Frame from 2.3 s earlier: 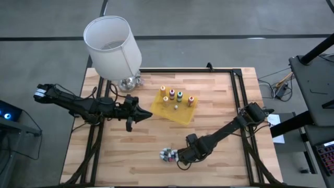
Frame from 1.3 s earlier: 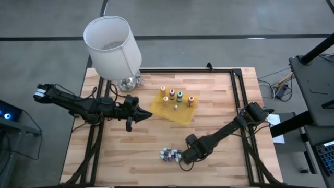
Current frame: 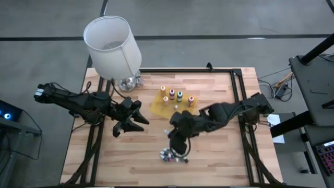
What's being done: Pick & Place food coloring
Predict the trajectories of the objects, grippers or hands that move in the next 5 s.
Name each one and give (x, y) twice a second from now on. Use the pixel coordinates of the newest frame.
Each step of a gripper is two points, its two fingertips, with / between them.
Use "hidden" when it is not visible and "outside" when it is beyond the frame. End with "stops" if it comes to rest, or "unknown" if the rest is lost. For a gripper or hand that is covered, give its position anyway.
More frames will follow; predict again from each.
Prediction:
small white-capped food coloring bottle: (169, 133) (170, 129) (171, 125) (171, 125) (170, 124) (170, 123) (170, 123) (170, 123) (167, 121) (164, 112) hidden
robot's left gripper: (149, 124)/(145, 129) (155, 119)/(153, 126) (164, 121)/(164, 128) (169, 119)/(168, 126) (170, 119)/(169, 125) (171, 121)/(171, 125) (171, 122)/(171, 125) (171, 123)/(171, 125) (169, 122)/(169, 123) (162, 110)/(162, 112) (166, 111)/(166, 113)
robot's right gripper: (169, 137)/(170, 135) (171, 128)/(172, 126) (171, 128)/(172, 126) (171, 128)/(172, 126) (171, 127)/(172, 125) (171, 127)/(172, 125) (171, 127)/(172, 125) (171, 127)/(172, 125) (171, 128)/(173, 121) (182, 119)/(185, 112) (189, 112)/(192, 105)

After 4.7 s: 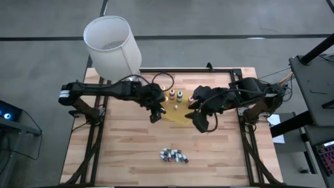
robot's left gripper: (164, 110)/(164, 111) (167, 109)/(167, 110) (173, 106)/(173, 108) (172, 109)/(172, 110) (172, 110)/(172, 111) (172, 112)/(171, 113) (172, 111)/(172, 114) (173, 111)/(173, 114) (172, 112)/(172, 116) (173, 121)/(173, 121) (164, 129)/(164, 129)
robot's right gripper: (186, 116)/(189, 109) (192, 112)/(195, 104) (194, 111)/(197, 104) (194, 111)/(197, 104) (194, 111)/(197, 104) (194, 111)/(197, 104) (194, 111)/(197, 104) (194, 111)/(197, 104) (194, 111)/(197, 104) (196, 115)/(197, 107) (188, 130)/(190, 121)

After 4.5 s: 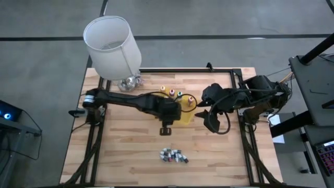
robot's left gripper: (173, 121)/(173, 121) (164, 129)/(164, 129) (152, 127)/(152, 127) (151, 127)/(151, 127) (151, 127)/(151, 127) (152, 127)/(152, 127) (150, 130)/(150, 130) (147, 132)/(147, 132) stops
robot's right gripper: (196, 115)/(197, 107) (188, 130)/(190, 121) (185, 141)/(186, 133) (179, 144)/(180, 136) (175, 146)/(176, 139) (172, 149)/(174, 142) (173, 151)/(174, 144) (172, 153)/(174, 146) (174, 156)/(175, 150) (177, 154)/(179, 147) (179, 154)/(180, 147)

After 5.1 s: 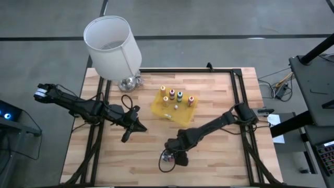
robot's left gripper: (147, 131)/(147, 131) (147, 130)/(147, 130) (147, 130)/(147, 130) (147, 130)/(147, 130) (148, 130)/(148, 130) (149, 126)/(148, 129) (151, 126)/(150, 130) (156, 128)/(155, 132) stops
robot's right gripper: (179, 154)/(180, 148) (180, 155)/(180, 148) (180, 154)/(180, 149) (179, 152)/(180, 150) (179, 152)/(179, 150) (166, 142)/(166, 139) (159, 133)/(160, 130) stops

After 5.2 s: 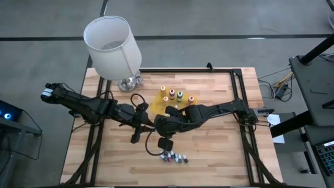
small white-capped food coloring bottle: (157, 129) (157, 129) (159, 122) (161, 116) hidden hidden hidden hidden hidden hidden hidden
robot's left gripper: (156, 128)/(156, 130) (156, 128)/(156, 129) (156, 122)/(156, 124) (163, 113)/(163, 114) (173, 106)/(173, 107) (171, 108)/(171, 109) (170, 110)/(169, 111) (169, 112)/(169, 112) (168, 111)/(167, 112) (165, 110)/(164, 111) (163, 111)/(163, 112)
robot's right gripper: (159, 131)/(160, 129) (159, 132)/(160, 128) (168, 119)/(171, 110) (187, 98)/(190, 89) (198, 95)/(202, 87) stops

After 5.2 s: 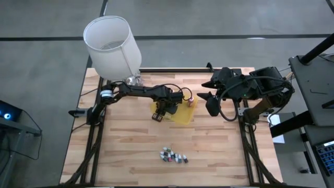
robot's left gripper: (164, 110)/(162, 113) (165, 108)/(163, 112) (164, 112)/(162, 116) (156, 113)/(156, 113) (153, 117)/(153, 117) (149, 120)/(149, 120) stops
robot's right gripper: (198, 94)/(202, 86) (198, 94)/(202, 86) (198, 94)/(202, 86) (196, 100)/(200, 91) (184, 125)/(186, 117) (184, 144)/(185, 137) (184, 163)/(187, 155) (181, 164)/(187, 158) (182, 162)/(187, 157) (184, 162)/(189, 157) (184, 161)/(186, 159)

